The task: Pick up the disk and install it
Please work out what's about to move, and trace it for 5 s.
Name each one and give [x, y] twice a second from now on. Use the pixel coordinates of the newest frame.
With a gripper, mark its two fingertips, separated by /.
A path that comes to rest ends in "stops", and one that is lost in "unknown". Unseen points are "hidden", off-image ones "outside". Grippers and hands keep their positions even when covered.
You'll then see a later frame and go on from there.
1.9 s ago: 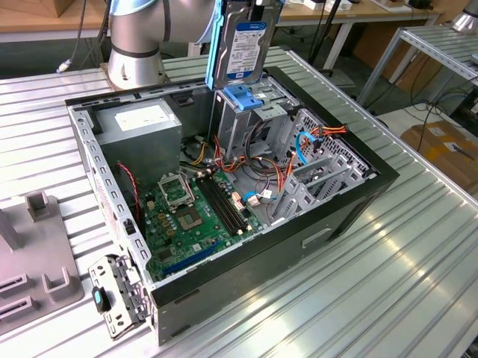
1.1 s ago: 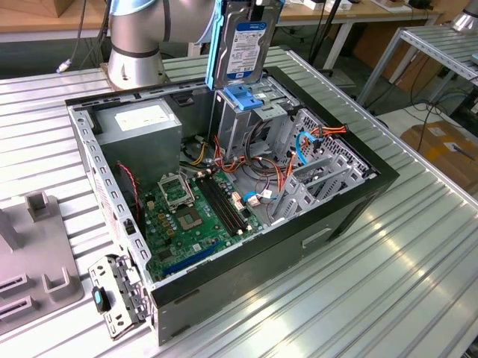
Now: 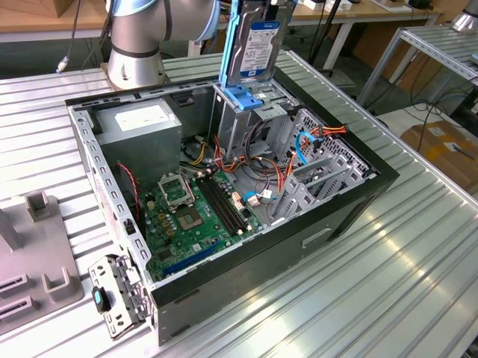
hard disk in blue caddy: [257, 40] [260, 40] [261, 40] [262, 40] [263, 41] [264, 42] [265, 43] [267, 44] [268, 45] stops
gripper: [259, 10]/[268, 18] [263, 10]/[271, 18] [264, 10]/[273, 18] [264, 10]/[273, 18] [266, 11]/[275, 19] [267, 12]/[276, 20] [269, 14]/[278, 22] [270, 15]/[279, 23] [272, 16]/[281, 24] stops

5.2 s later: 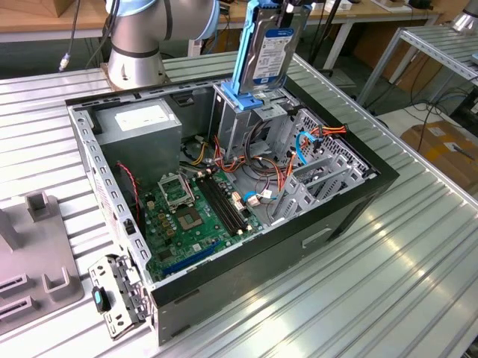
hard disk in blue caddy: [270, 48] [271, 48] [273, 49] [273, 50] [276, 53] [279, 56] [282, 59] [285, 61] [288, 64] [291, 67] [294, 70]
gripper: [274, 18]/[283, 26] [275, 18]/[284, 26] [275, 19]/[285, 27] [277, 20]/[287, 28] [280, 22]/[290, 31] [284, 26]/[294, 34] [287, 28]/[297, 36] [290, 30]/[300, 39] [292, 32]/[302, 41] [295, 35]/[306, 44] [300, 38]/[311, 48]

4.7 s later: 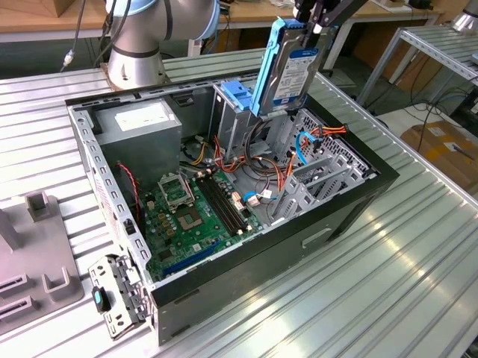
hard disk in blue caddy: [292, 68] [296, 71] [299, 75] [303, 78] [306, 81] [307, 82] [308, 82] [309, 81] [311, 81] [314, 84] [322, 92]
gripper: [297, 36]/[307, 45] [302, 40]/[313, 49] [306, 43]/[317, 52] [313, 48]/[324, 58] [315, 50]/[327, 60] [316, 51]/[328, 61] [317, 51]/[328, 61] [318, 48]/[330, 58] [319, 48]/[331, 58] [325, 52]/[337, 63] [332, 59]/[345, 69]

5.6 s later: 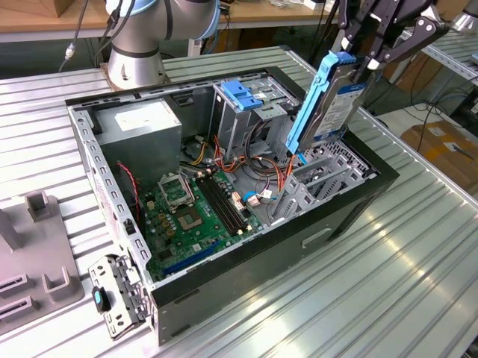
hard disk in blue caddy: [333, 102] [334, 102] [334, 103] [335, 104] [337, 107] [339, 111] [341, 113] [341, 113] [340, 114] [340, 116] [341, 119]
gripper: [345, 68]/[358, 79] [346, 69]/[360, 80] [346, 69]/[360, 80] [347, 70]/[360, 81] [350, 73]/[364, 84] [353, 78]/[366, 90] [353, 79]/[366, 90] [352, 79]/[366, 91] [352, 80]/[366, 91] [352, 82]/[365, 93] [354, 84]/[368, 96]

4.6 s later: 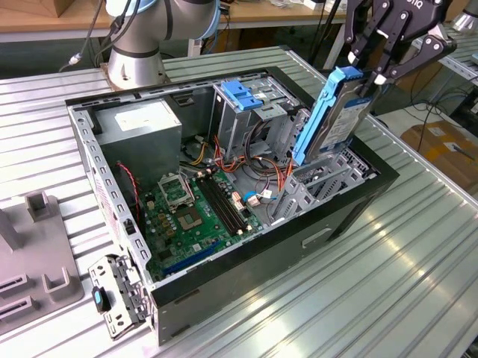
hard disk in blue caddy: [340, 116] [342, 120] [344, 123] [345, 126] [345, 128] [345, 128] [344, 129] [343, 131] [341, 134] [340, 136] [339, 139]
gripper: [352, 82]/[365, 93] [356, 85]/[369, 97] [357, 90]/[371, 102] [357, 92]/[370, 104] [357, 94]/[370, 105] [357, 94]/[370, 105] [356, 95]/[370, 107] [354, 99]/[367, 110] [353, 100]/[366, 111] [352, 102]/[365, 114] [350, 106]/[363, 117]

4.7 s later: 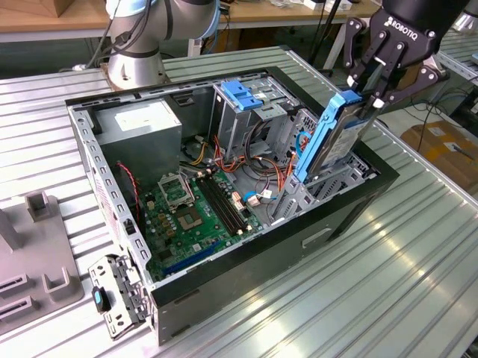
hard disk in blue caddy: [340, 137] [338, 139] [337, 142] [335, 145] [333, 148] [332, 151] [329, 154] [326, 160] [322, 165] [319, 171] [315, 176]
gripper: [351, 104]/[364, 115] [349, 107]/[362, 118] [348, 108]/[361, 120] [348, 108]/[361, 120] [348, 109]/[361, 120] [345, 114]/[358, 125] [342, 120]/[354, 131] [338, 126]/[350, 137] [335, 132]/[346, 143] [331, 139]/[342, 150] [328, 145]/[339, 155]

